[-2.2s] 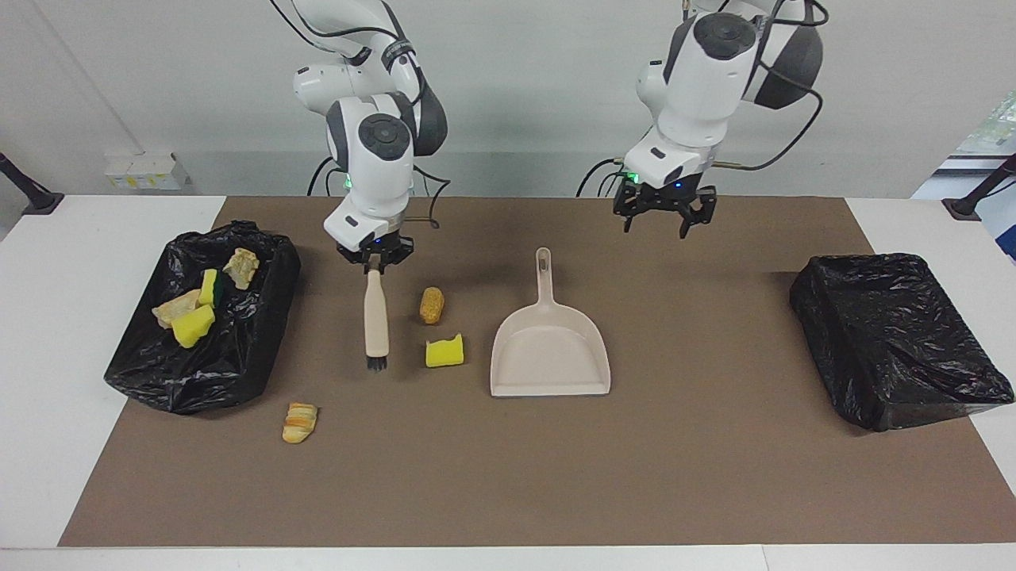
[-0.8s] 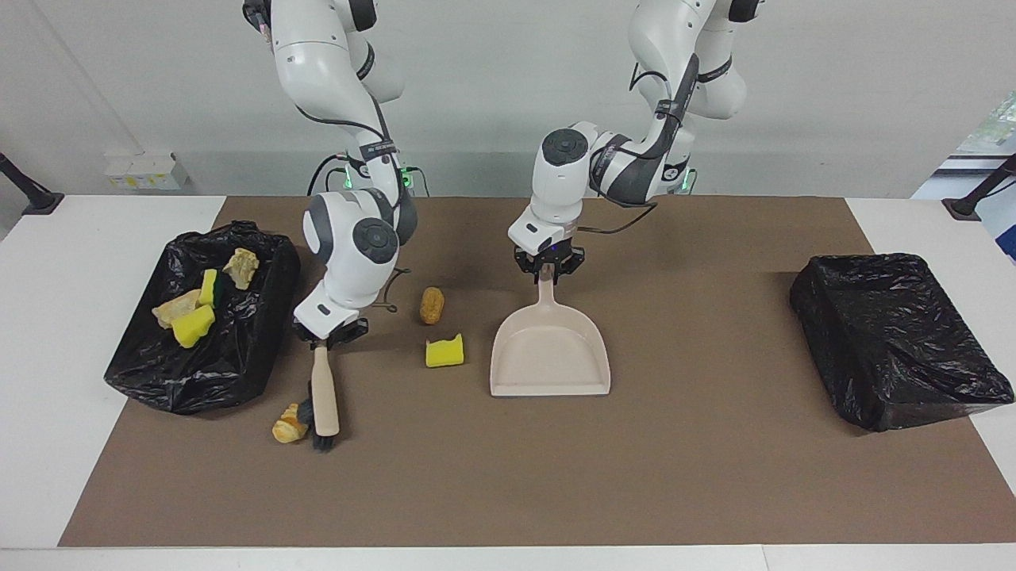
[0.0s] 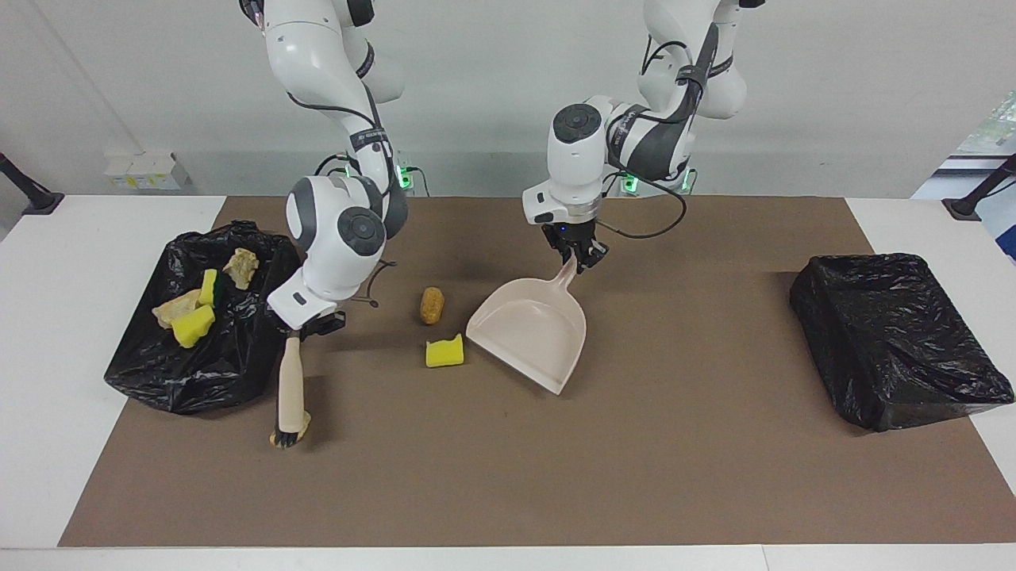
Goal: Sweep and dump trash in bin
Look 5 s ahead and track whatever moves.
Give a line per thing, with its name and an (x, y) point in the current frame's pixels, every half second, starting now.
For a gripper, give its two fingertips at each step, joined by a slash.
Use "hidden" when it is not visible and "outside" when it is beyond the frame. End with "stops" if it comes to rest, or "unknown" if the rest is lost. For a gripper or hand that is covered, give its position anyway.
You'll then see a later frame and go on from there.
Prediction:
beige hand brush: (290, 389) (286, 395) (319, 388) (351, 370) (343, 366) (355, 391) (410, 364) (408, 355) (415, 348) (456, 320) (478, 300)
beige dustpan: (530, 325) (517, 304) (511, 291) stops
yellow sponge piece: (444, 352) (444, 352) (444, 352) (444, 352) (444, 352) (444, 352) (453, 346) (465, 340) (475, 336) (511, 320) (523, 310)
brown oval nugget: (432, 305) (432, 305) (432, 305) (432, 305) (432, 305) (432, 305) (432, 305) (432, 305) (432, 305) (442, 295) (447, 290)
striped croissant piece: (290, 427) (289, 429) (310, 425) (350, 411) (370, 400) (370, 401) (405, 373) (430, 358) (442, 350) (475, 319) (502, 296)
robot's left gripper: (567, 265)/(579, 271) (568, 253)/(576, 262) (566, 247)/(573, 257) stops
robot's right gripper: (287, 336)/(300, 338) (281, 344)/(295, 346) (315, 341)/(328, 344) (361, 314)/(374, 316) (321, 320)/(335, 318) (330, 351)/(343, 348) (384, 323)/(395, 318) (381, 313)/(393, 308) (378, 311)/(390, 307) (433, 278)/(444, 274) (487, 255)/(498, 251)

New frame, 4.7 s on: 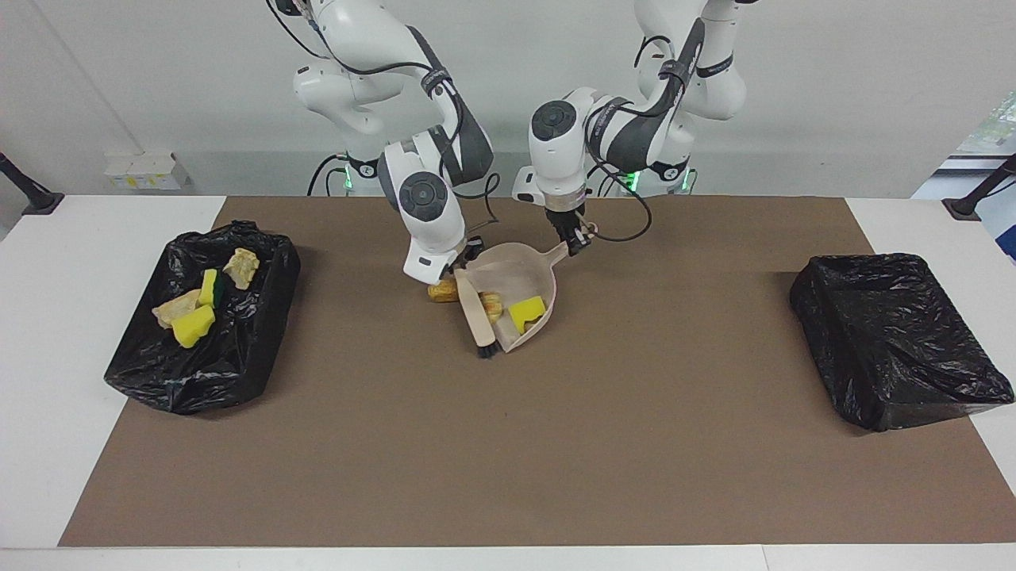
beige hand brush: (473, 309) (480, 296) (435, 284) (416, 276) (449, 275) (485, 263) (457, 267) (401, 280) (367, 289) (396, 287) (478, 268)
beige dustpan: (511, 290) (509, 288) (504, 281) (503, 277) (503, 276) (503, 280) (507, 288) (518, 281) (573, 271) (684, 268) (804, 268)
yellow sponge piece: (527, 312) (521, 309) (508, 307) (503, 305) (504, 305) (511, 307) (500, 320) (505, 311) (551, 295) (659, 283) (780, 281)
brown oval nugget: (446, 290) (447, 290) (448, 290) (449, 290) (476, 284) (517, 284) (504, 295) (515, 287) (568, 274) (677, 264) (796, 263)
striped croissant piece: (489, 306) (508, 290) (510, 281) (509, 278) (510, 277) (522, 276) (521, 285) (535, 278) (590, 270) (701, 264) (822, 261)
robot's left gripper: (565, 245)/(573, 254) (565, 244)/(572, 254) (559, 240)/(565, 249) (561, 240)/(566, 250) (562, 241)/(567, 251) (563, 247)/(568, 256) (561, 255)/(567, 265) (566, 253)/(573, 263) (636, 240)/(640, 251) (772, 237)/(781, 248) (887, 231)/(900, 242)
robot's right gripper: (455, 270)/(465, 266) (484, 253)/(495, 249) (406, 238)/(418, 235) (400, 232)/(411, 231) (440, 235)/(451, 233) (471, 226)/(481, 223) (438, 228)/(448, 224) (391, 236)/(403, 232) (340, 246)/(352, 244) (390, 241)/(403, 240) (476, 226)/(488, 225)

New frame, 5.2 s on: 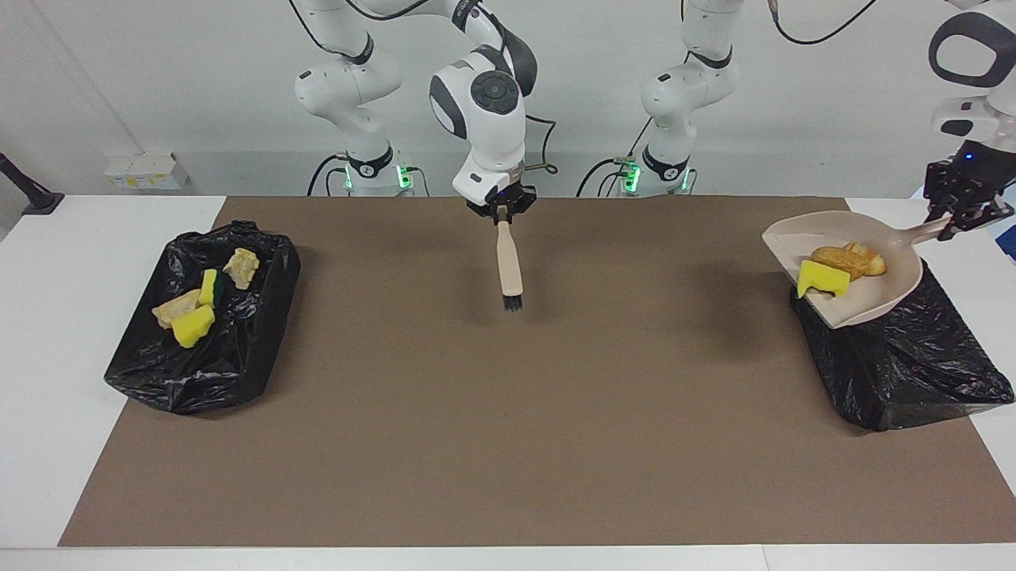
beige hand brush: (508, 260) (541, 254) (542, 246) (539, 239) stops
beige dustpan: (848, 266) (915, 282) (950, 299) (961, 298) (970, 295) (956, 274) (757, 308) (686, 318) (578, 353) (553, 373) (538, 387)
yellow sponge piece: (822, 279) (878, 298) (856, 304) (850, 300) stops
brown oval nugget: (838, 262) (902, 280) (919, 306) (899, 327) (883, 343) stops
striped croissant piece: (865, 259) (932, 274) (955, 295) (917, 306) (886, 315) stops
robot's left gripper: (930, 226)/(943, 237) (1009, 237)/outside outside outside outside (992, 226)/(1006, 239) (807, 242)/(822, 252) (660, 256)/(674, 263) (565, 278)/(580, 281) (535, 310)/(549, 310) (522, 314)/(556, 316)
robot's right gripper: (496, 223)/(507, 222) (530, 222)/(540, 221) (531, 213)/(542, 212) (529, 207)/(541, 207) (513, 205)/(552, 204) (475, 208)/(518, 201) (409, 226)/(456, 215) (317, 245)/(369, 234) (268, 246)/(322, 239) (226, 242)/(281, 239) (220, 217)/(273, 220)

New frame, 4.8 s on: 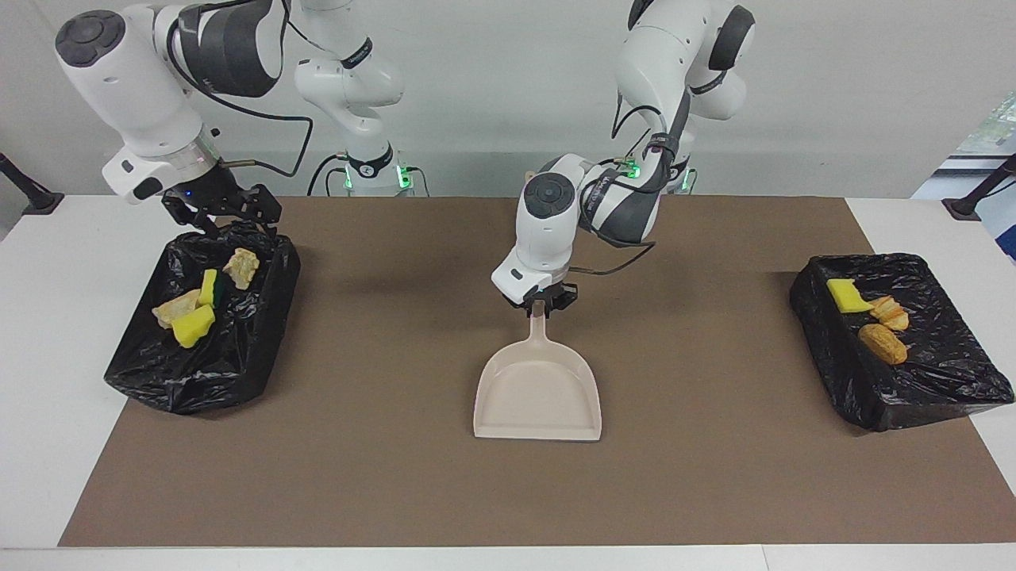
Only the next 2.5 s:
robot's left gripper: (527, 315)/(548, 316) (538, 294)/(584, 294) (623, 266)/(671, 267) (695, 237)/(745, 242) (740, 194)/(795, 200) (761, 201)/(819, 208)
robot's right gripper: (218, 229)/(272, 230) (223, 216)/(277, 219) (235, 220)/(290, 221) stops

